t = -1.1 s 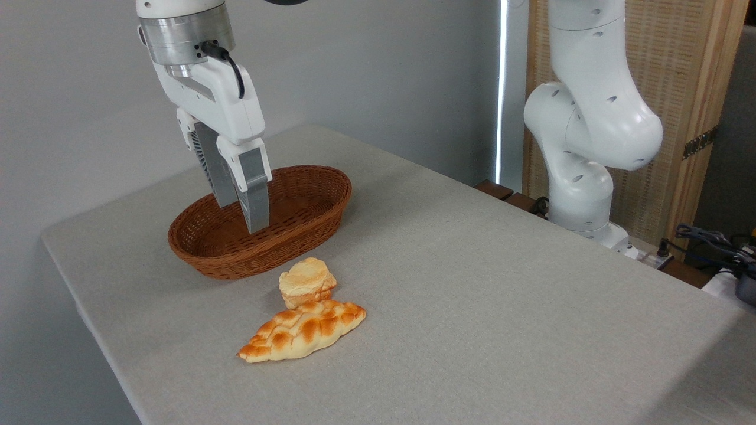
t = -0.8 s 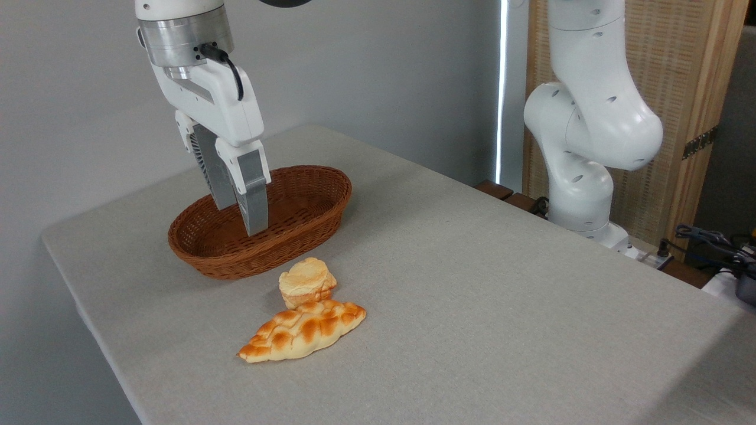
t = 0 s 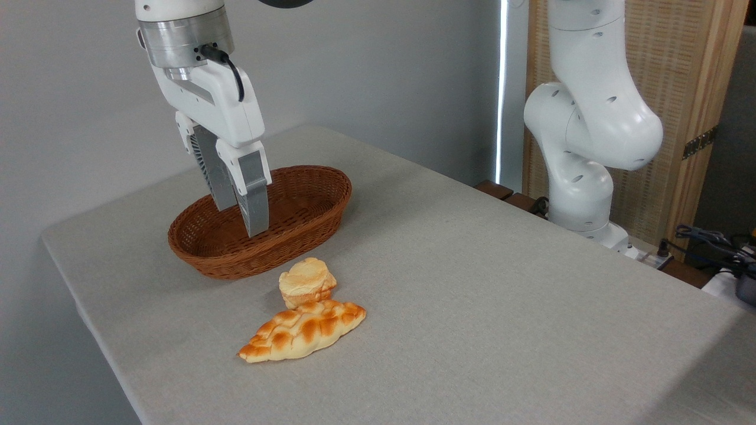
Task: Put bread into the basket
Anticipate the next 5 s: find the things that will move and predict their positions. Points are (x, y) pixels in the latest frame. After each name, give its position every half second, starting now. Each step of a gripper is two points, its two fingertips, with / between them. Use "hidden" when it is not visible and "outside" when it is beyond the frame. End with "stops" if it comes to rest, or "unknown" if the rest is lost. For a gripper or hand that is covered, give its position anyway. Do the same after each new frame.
long golden braided bread: (302, 331) (302, 331) (302, 331) (302, 331) (301, 331) (299, 330) (298, 329) (294, 330) (283, 332) (254, 291) (225, 251)
robot gripper with grey fingers: (224, 209)/(255, 236) (226, 211)/(256, 237) (234, 216)/(266, 242) (248, 259)/(282, 288) (263, 302)/(298, 334) (270, 328)/(305, 362) (270, 329)/(297, 357) (269, 329)/(285, 347) (259, 327)/(273, 342) (231, 284)/(245, 299) (204, 241)/(218, 256)

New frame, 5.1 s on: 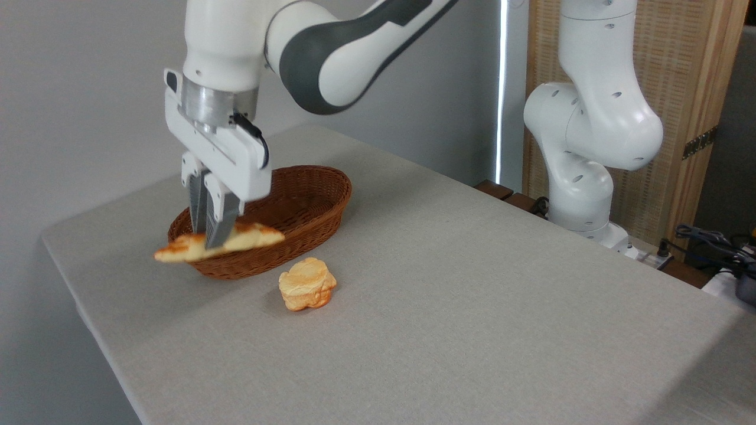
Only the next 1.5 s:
long golden braided bread: (220, 243) (232, 242) (244, 242) (256, 241)
robot gripper with grey fingers: (198, 233)/(213, 248) (208, 230)/(228, 249) (217, 227)/(243, 249) (227, 224)/(257, 250)

